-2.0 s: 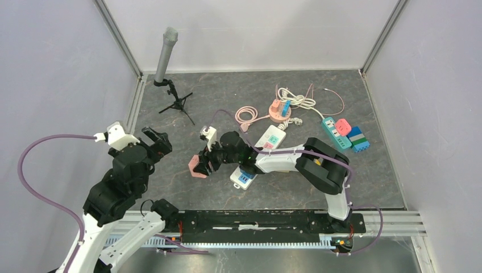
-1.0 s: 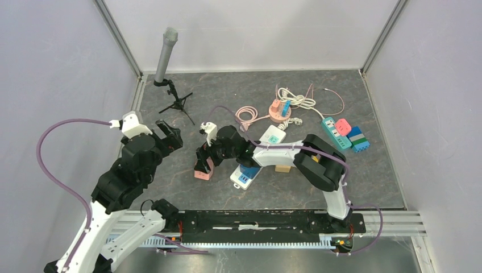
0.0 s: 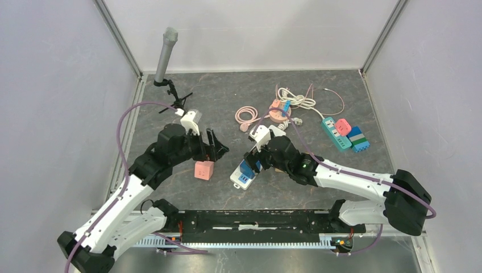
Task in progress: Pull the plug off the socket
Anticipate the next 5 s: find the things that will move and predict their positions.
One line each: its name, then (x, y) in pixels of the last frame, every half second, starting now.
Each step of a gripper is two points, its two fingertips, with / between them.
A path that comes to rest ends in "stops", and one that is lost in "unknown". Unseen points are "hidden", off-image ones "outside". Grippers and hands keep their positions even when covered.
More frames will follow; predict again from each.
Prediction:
robot's left gripper: (211, 147)/(228, 148) (219, 165)/(229, 164) (218, 171)/(231, 170) (221, 175)/(231, 173) (223, 173)/(231, 172) (222, 173)/(231, 172) (225, 173)/(233, 173) stops
robot's right gripper: (246, 162)/(260, 147) (246, 172)/(257, 157) (243, 171)/(252, 159) (241, 167)/(251, 157) (240, 170)/(250, 160) stops

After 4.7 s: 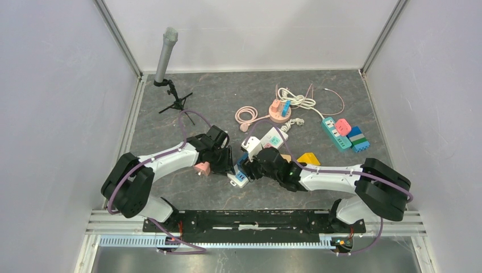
dark blue cube adapter: (247, 164) (246, 162) (241, 152) (251, 141) (225, 142) (212, 148) (207, 148) (206, 144) stops
robot's left gripper: (227, 176)/(233, 175) (227, 176)/(233, 175) (227, 175)/(233, 174) (222, 151)/(230, 151) (175, 140)/(197, 134) (169, 147)/(191, 139) (169, 152)/(190, 144) (170, 153)/(191, 145) (183, 147)/(203, 142) (208, 139)/(228, 140) (229, 122)/(248, 121)
robot's right gripper: (241, 170)/(250, 160) (240, 169)/(250, 158) (236, 158)/(246, 147) (246, 144)/(259, 137) (220, 146)/(231, 137) (205, 153)/(213, 145) (205, 153)/(217, 145) (206, 149)/(220, 143) (231, 115)/(248, 110) (293, 102)/(312, 103) (282, 102)/(293, 103)

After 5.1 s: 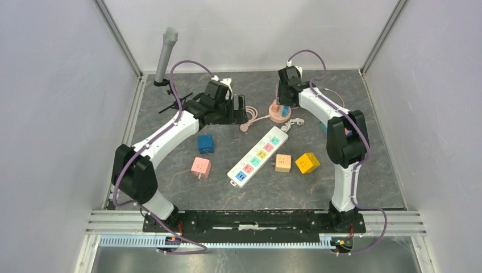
round pink socket: (279, 112) (270, 117) (260, 121) (253, 124) stops
light blue plug: (286, 109) (277, 113) (267, 117) (260, 120) stops
small pink plug: (276, 106) (265, 110) (255, 115) (248, 119) stops
robot's left gripper: (228, 120)/(247, 120) (227, 116)/(245, 115) (240, 115)/(254, 115) (239, 126)/(249, 125) (241, 118)/(249, 118) stops
robot's right gripper: (283, 102)/(292, 103) (285, 105)/(288, 105) (269, 111)/(272, 111) (256, 117)/(259, 117) stops

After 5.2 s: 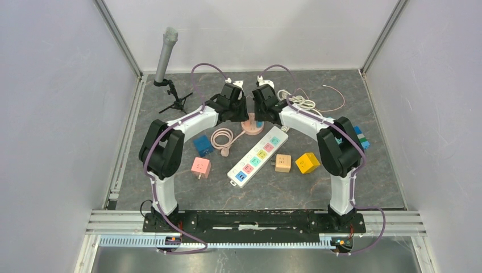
light blue plug: (259, 120) (272, 114) (300, 118) (302, 137) (300, 140) stops
robot's right gripper: (258, 115)/(261, 115) (272, 107)/(275, 107) (302, 111)/(305, 111) (301, 134)/(305, 135) (299, 122)/(313, 127) (263, 115)/(274, 117) (257, 114)/(268, 115) (259, 123)/(266, 123) stops

